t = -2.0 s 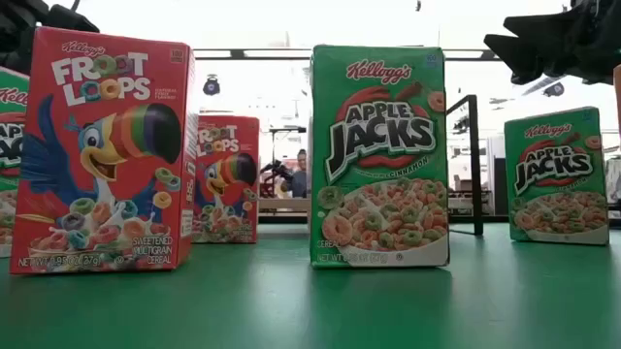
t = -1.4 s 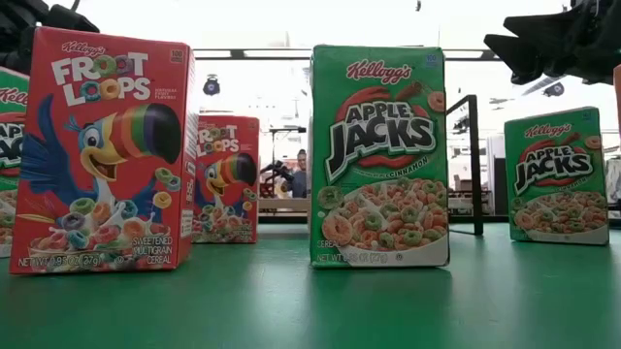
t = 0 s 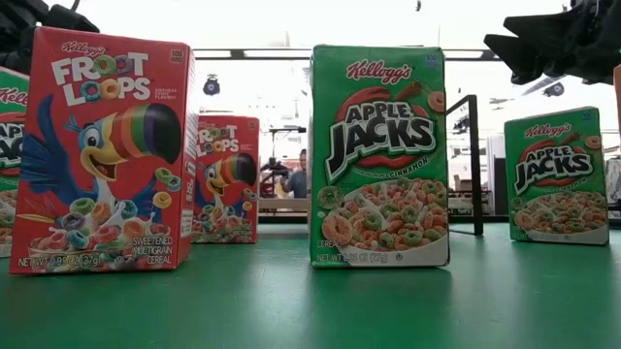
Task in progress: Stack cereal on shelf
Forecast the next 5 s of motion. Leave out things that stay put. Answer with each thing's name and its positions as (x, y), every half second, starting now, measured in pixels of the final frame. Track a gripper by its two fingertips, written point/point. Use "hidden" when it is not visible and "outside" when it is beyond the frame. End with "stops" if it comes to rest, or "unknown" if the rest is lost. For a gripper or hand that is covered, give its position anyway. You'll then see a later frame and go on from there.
robot's left gripper: (156, 89)/(156, 89) (156, 89)/(156, 89) (152, 27)/(152, 27) outside outside outside outside outside outside outside outside
robot's right gripper: (491, 44)/(473, 58) (491, 44)/(473, 58) (490, 17)/(472, 43) (448, 18)/(442, 43) (391, 21)/(392, 43) (377, 34)/(379, 55) (338, 13)/(339, 37) (308, 51)/(309, 66) (341, 36)/(326, 56) (325, 28)/(320, 51) (298, 2)/(298, 29)

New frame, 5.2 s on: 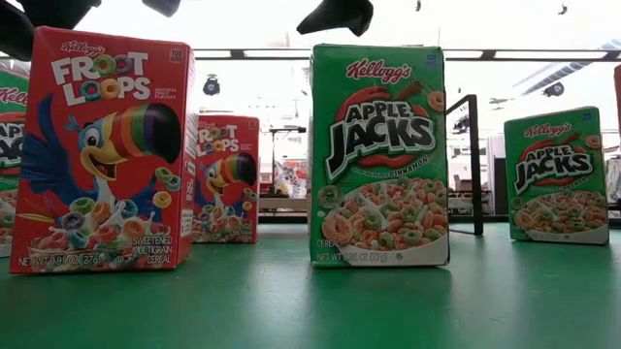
green Apple Jacks box: (379, 156) (379, 156) (379, 156) (379, 156) (370, 141) (325, 68) (290, 53) (270, 128) (260, 160) stops
robot's right gripper: outside/(298, 22) outside/(349, 7) (408, 31)/(390, 77) (407, 65)/(391, 91) (402, 65)/(390, 84) outside (294, 34)/(296, 41) (268, 130)/(271, 134) (264, 136)/(268, 139) (263, 119)/(268, 125) (292, 109)/(294, 112)

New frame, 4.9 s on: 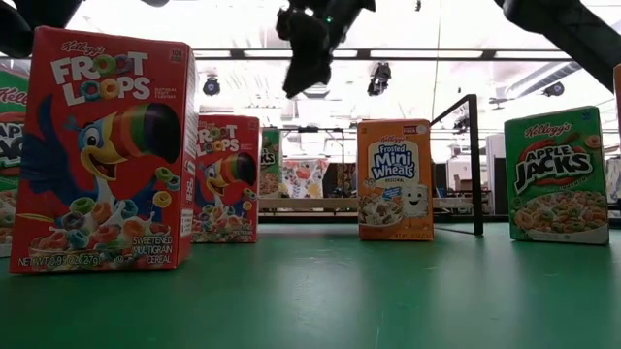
green Apple Jacks box: (258, 163) (256, 163) (246, 163) (245, 163) (238, 163) stops
robot's right gripper: (286, 96)/(289, 101) (281, 143)/(281, 143) (269, 138)/(270, 138) (280, 148)/(280, 148) (263, 141)/(263, 141) (277, 139)/(277, 139) (254, 102)/(254, 102) (239, 69)/(239, 70) (244, 75)/(244, 75) (278, 48)/(278, 49) (339, 10)/(339, 11)

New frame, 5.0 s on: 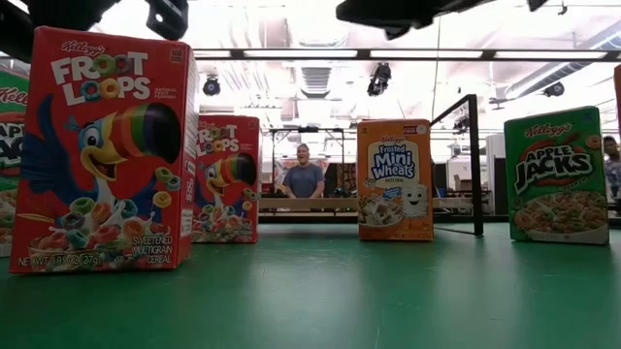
red Froot Loops box: (220, 179) (220, 179) (220, 179) (220, 179) (220, 179) (220, 179) (220, 179) (220, 179) (220, 179) (256, 118) (310, 79)
robot's left gripper: outside outside (221, 15)/(221, 15) (222, 72)/(220, 68) (238, 125)/(230, 118) (243, 114)/(235, 104) (233, 118)/(223, 106) (230, 138)/(219, 130) (228, 136)/(221, 132) (252, 87)/(245, 80) (311, 28)/(310, 22)
robot's right gripper: (339, 10)/(339, 11) (379, 1)/(379, 2) outside outside outside outside outside outside stops

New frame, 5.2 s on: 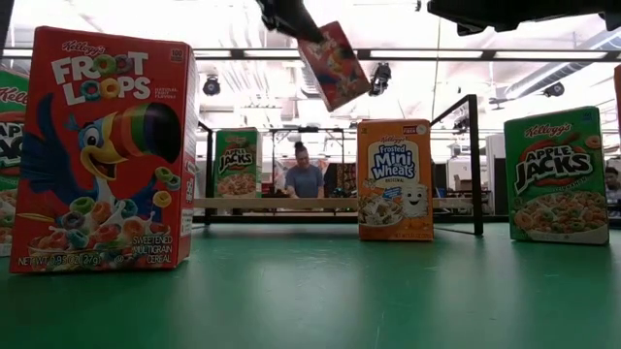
red Froot Loops box: (334, 66) (323, 127) (312, 137) (312, 146) (311, 155) (310, 165) stops
robot's left gripper: (314, 42)/(316, 38) (308, 99)/(311, 97) (302, 108)/(303, 108) (303, 128)/(304, 128) (306, 135)/(306, 135) (305, 124)/(306, 123) (305, 42)/(303, 33) outside (225, 6)/outside (211, 23)/(205, 15) (211, 28)/(203, 23)
robot's right gripper: (428, 7)/(428, 7) (431, 7)/(431, 7) (432, 12)/(432, 12) (433, 6)/(432, 6) (432, 8)/(432, 8) (432, 8)/(432, 8) (432, 8)/(432, 8) (432, 6)/(431, 6) (432, 13)/(432, 13) outside (537, 88)/(538, 88)

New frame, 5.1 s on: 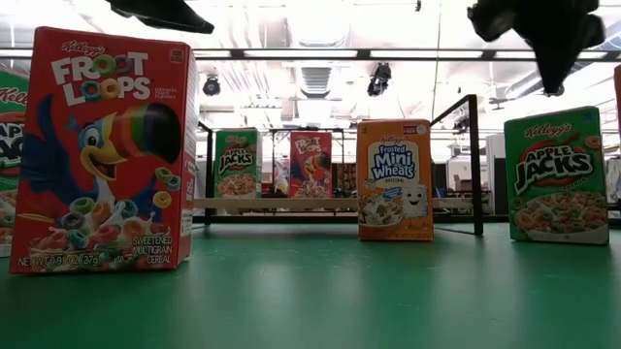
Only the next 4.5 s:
green Apple Jacks box: (556, 176) (556, 176) (556, 176) (557, 176) (552, 161) (500, 61) (387, 47) (261, 60) (252, 152) (242, 152)
robot's left gripper: (211, 28)/(203, 23) (211, 28)/(203, 23) (211, 28)/(203, 23) (211, 29)/(203, 23) (211, 28)/(203, 23) (208, 36)/(200, 33) (192, 21)/(184, 17) (168, 20)/(167, 13) stops
robot's right gripper: (556, 92)/(557, 92) (545, 90)/(551, 95) (550, 113)/(556, 123) (554, 132)/(557, 136) (551, 122)/(554, 127) (515, 13)/(520, 30) outside (279, 41)/(283, 51) (265, 124)/(267, 128) (250, 124)/(254, 127)

